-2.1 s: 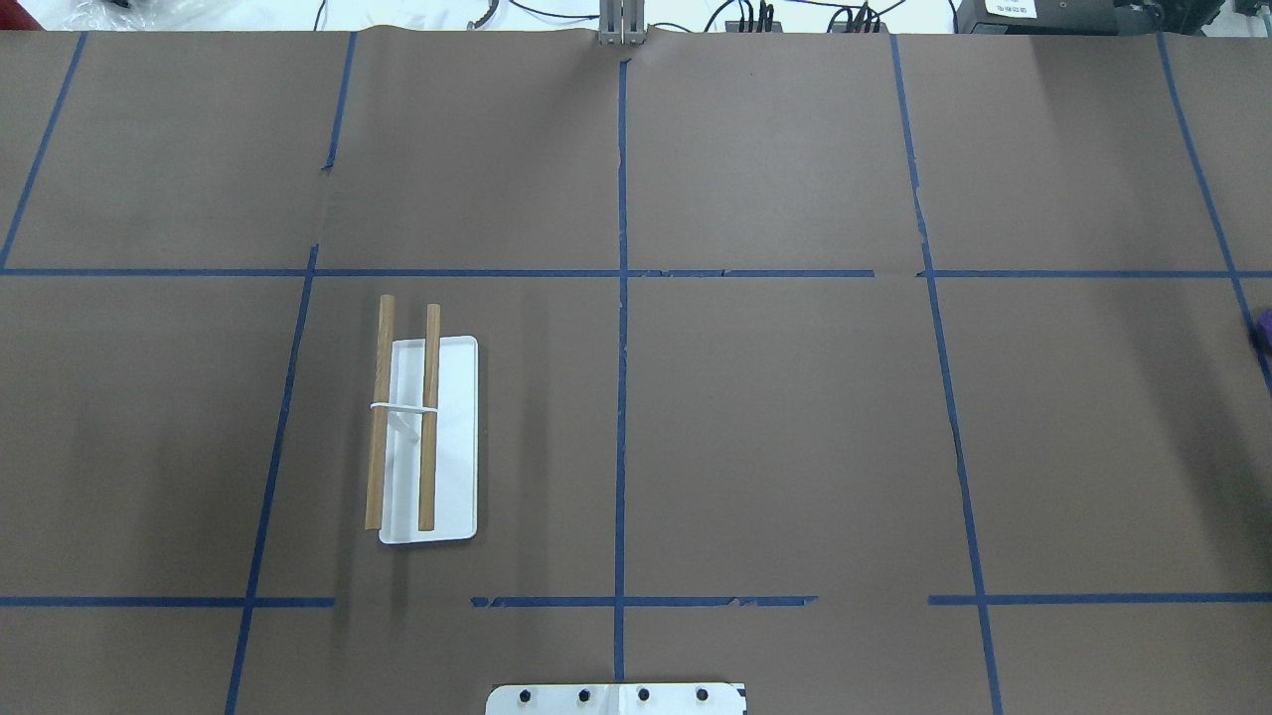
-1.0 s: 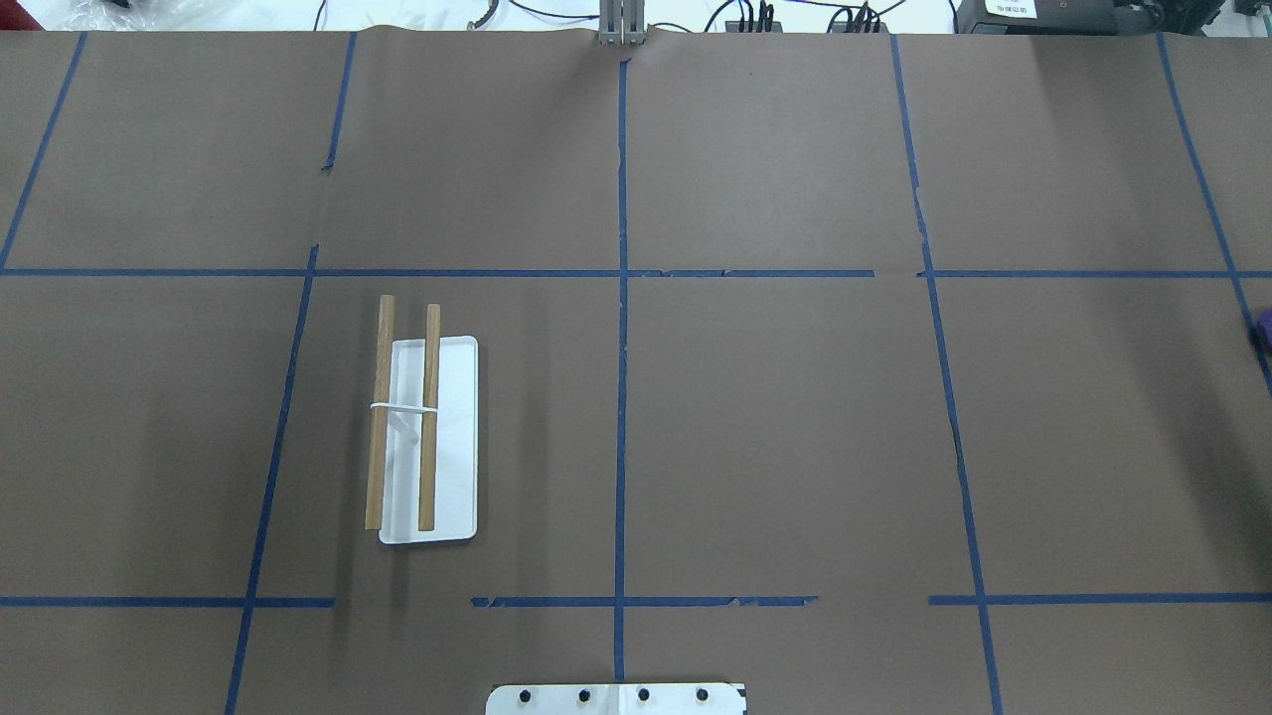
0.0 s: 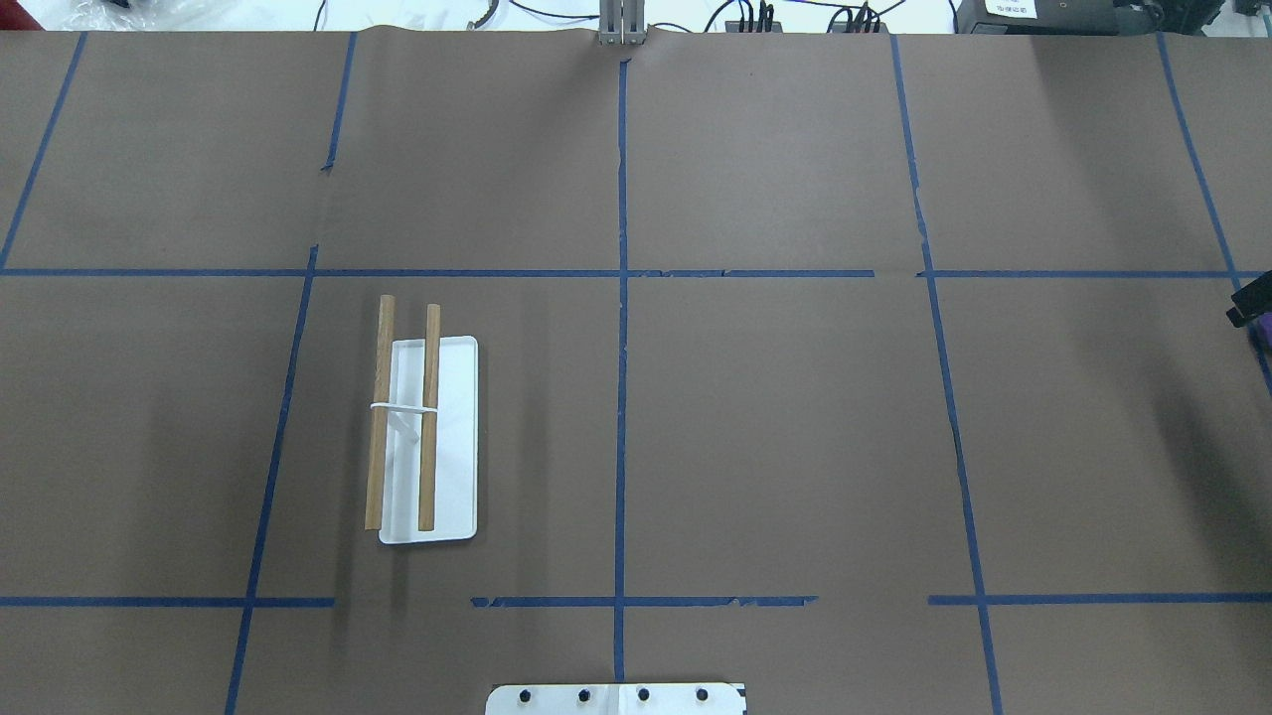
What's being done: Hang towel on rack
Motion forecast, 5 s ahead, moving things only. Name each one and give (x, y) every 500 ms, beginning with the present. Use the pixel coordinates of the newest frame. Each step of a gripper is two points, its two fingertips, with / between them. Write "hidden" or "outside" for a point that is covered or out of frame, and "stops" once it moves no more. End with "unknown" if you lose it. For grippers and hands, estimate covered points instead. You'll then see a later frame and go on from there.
purple towel: (1264, 330) (1264, 330) (1264, 330) (1262, 332) (1234, 343) (1146, 336) (930, 327) (755, 341) (680, 366) (640, 371) (619, 383)
robot's left gripper: outside outside outside outside outside outside outside/(12, 163) (146, 201)/(204, 168) (321, 239)/(385, 183) (445, 278)/(509, 213) (513, 303)/(578, 235)
robot's right gripper: (1242, 318)/outside (1254, 339)/outside (1262, 346)/outside (1270, 334)/(1270, 334) (1238, 309)/(1238, 309) (1159, 269)/(1159, 269) (942, 250)/(942, 250) (782, 257)/(782, 257) (699, 267)/(699, 267) (644, 281)/(644, 281) (614, 297)/(614, 297)

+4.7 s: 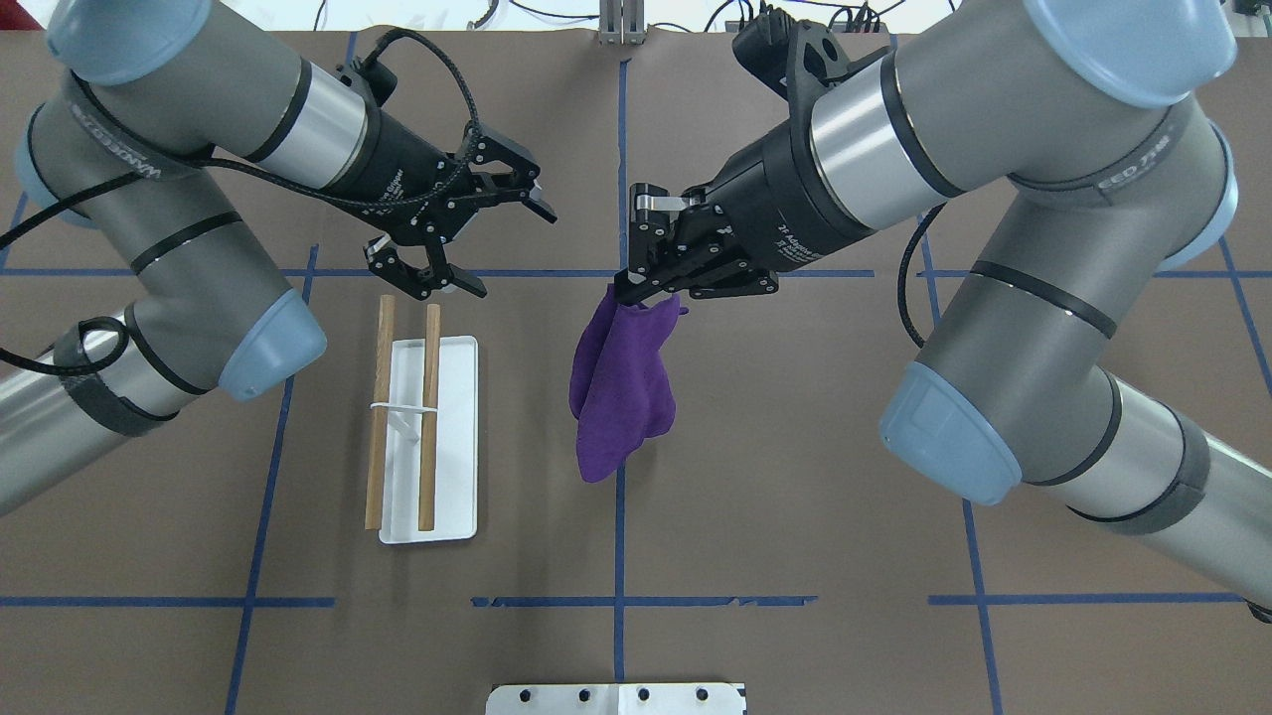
robot's left gripper: (485, 287)/(550, 221) (531, 318)/(598, 252) (562, 327)/(631, 262) (580, 336)/(644, 276) (608, 321)/(620, 310) (600, 322)/(602, 320) (560, 348)/(605, 301) (556, 357)/(619, 285) (570, 351)/(630, 282) (588, 345)/(635, 290) (618, 321)/(619, 320)

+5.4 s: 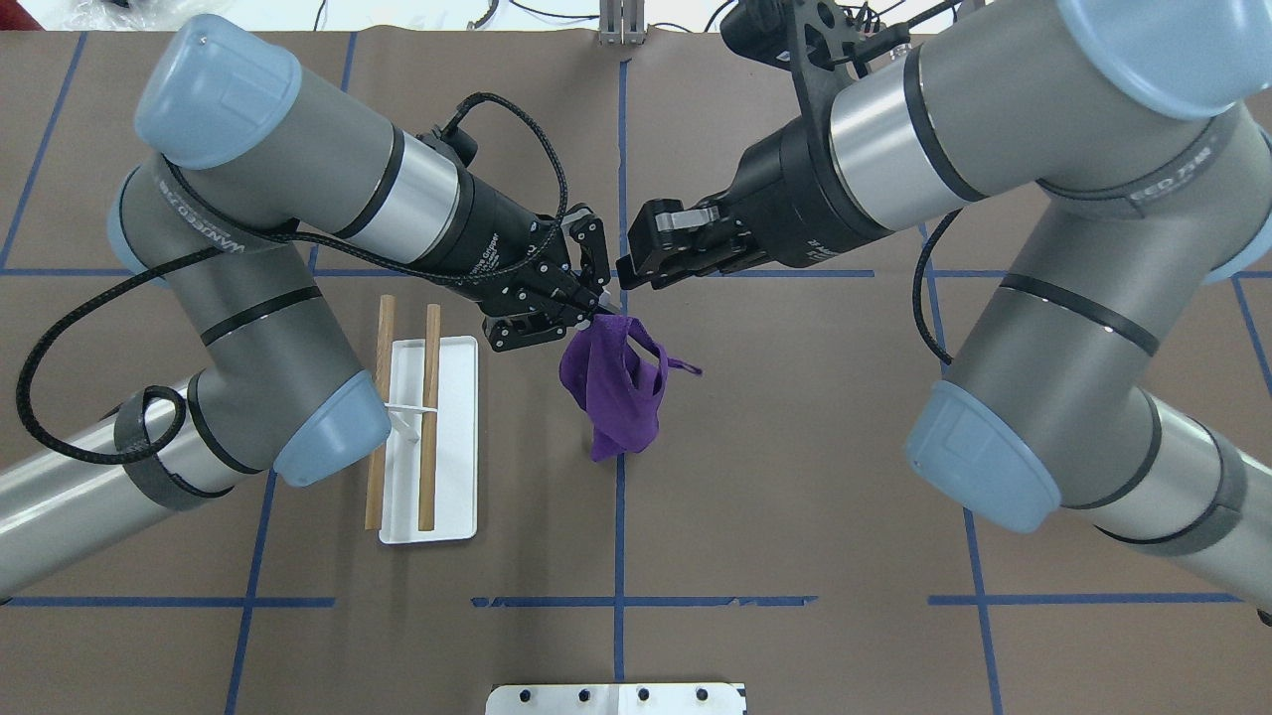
purple towel: (616, 381) (584, 389) (443, 390) (405, 370) (399, 362) (421, 367) stops
robot's left gripper: (616, 322)/(618, 320) (558, 341)/(559, 339) (389, 329)/(391, 327) (266, 319)/(268, 318) (249, 327)/(262, 318) (201, 343)/(262, 305) (100, 324)/(163, 320) outside outside outside outside
robot's right gripper: (631, 280)/(656, 279) (791, 300)/(866, 301) (907, 262)/(981, 276) (914, 252)/(988, 269) (919, 249)/(993, 266) (978, 237)/(1051, 258) (1138, 240)/(1213, 246) outside outside outside outside

